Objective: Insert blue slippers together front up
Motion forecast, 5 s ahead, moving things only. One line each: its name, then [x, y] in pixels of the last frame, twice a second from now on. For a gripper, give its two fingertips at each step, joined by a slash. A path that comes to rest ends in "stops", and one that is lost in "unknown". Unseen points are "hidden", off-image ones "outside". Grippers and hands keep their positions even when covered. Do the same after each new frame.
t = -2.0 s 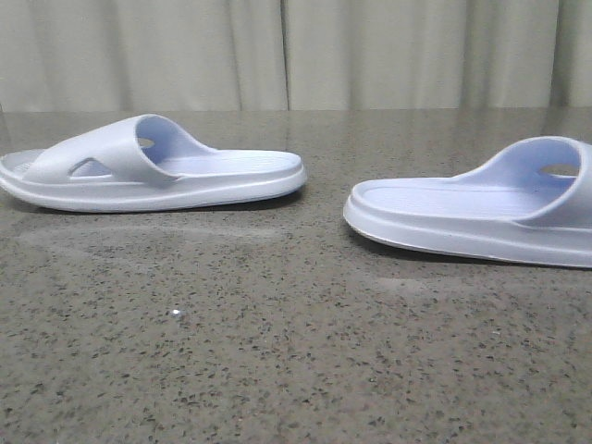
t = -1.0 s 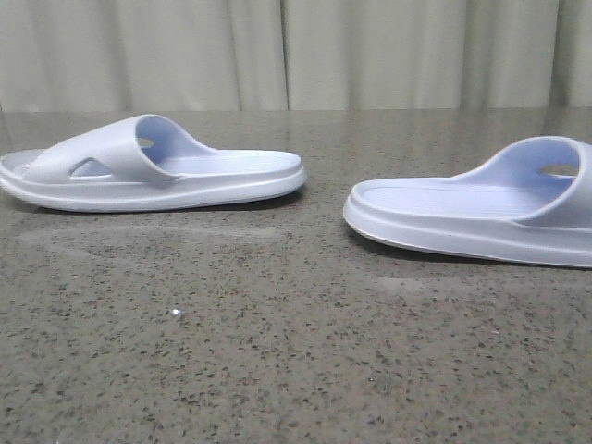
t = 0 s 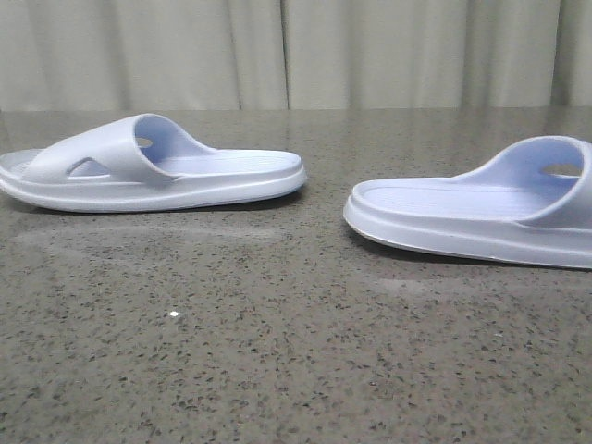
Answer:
light blue slipper: [152, 169] [152, 169] [152, 169] [152, 169] [152, 169] [152, 169] [152, 169] [138, 155] [124, 142] [114, 124] [125, 79]
light blue slipper: [518, 209] [518, 209] [518, 209] [516, 209] [507, 207] [500, 206] [497, 204] [488, 177] [480, 149] [446, 67] [405, 47]

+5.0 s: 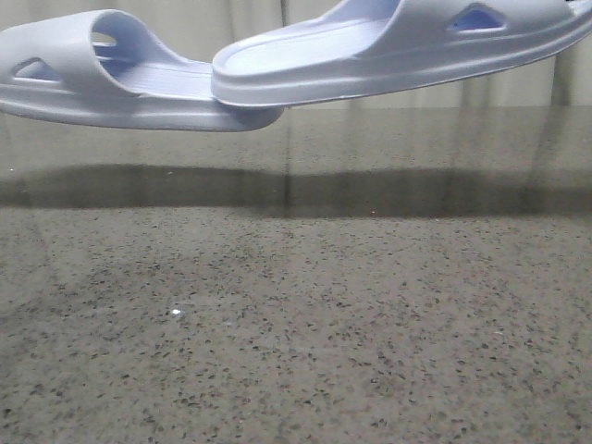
light blue slipper: [125, 79] [174, 90] [167, 112] [161, 120] [156, 125] [165, 137] [182, 154] [196, 166] stops
light blue slipper: [405, 47] [362, 59] [300, 91] [271, 103] [270, 115] [276, 121] [286, 122] [294, 123] stops
left gripper: outside [61, 45]/[28, 72] [69, 53]/[38, 76] [69, 59]/[40, 79] [60, 66]/[30, 87] outside outside outside outside outside outside
right gripper: outside [495, 40]/[523, 58] [401, 86]/[425, 99] [375, 89]/[397, 103] [458, 38]/[473, 67] [495, 13]/[506, 46] [501, 6]/[511, 35] [501, 0]/[511, 16] outside outside outside

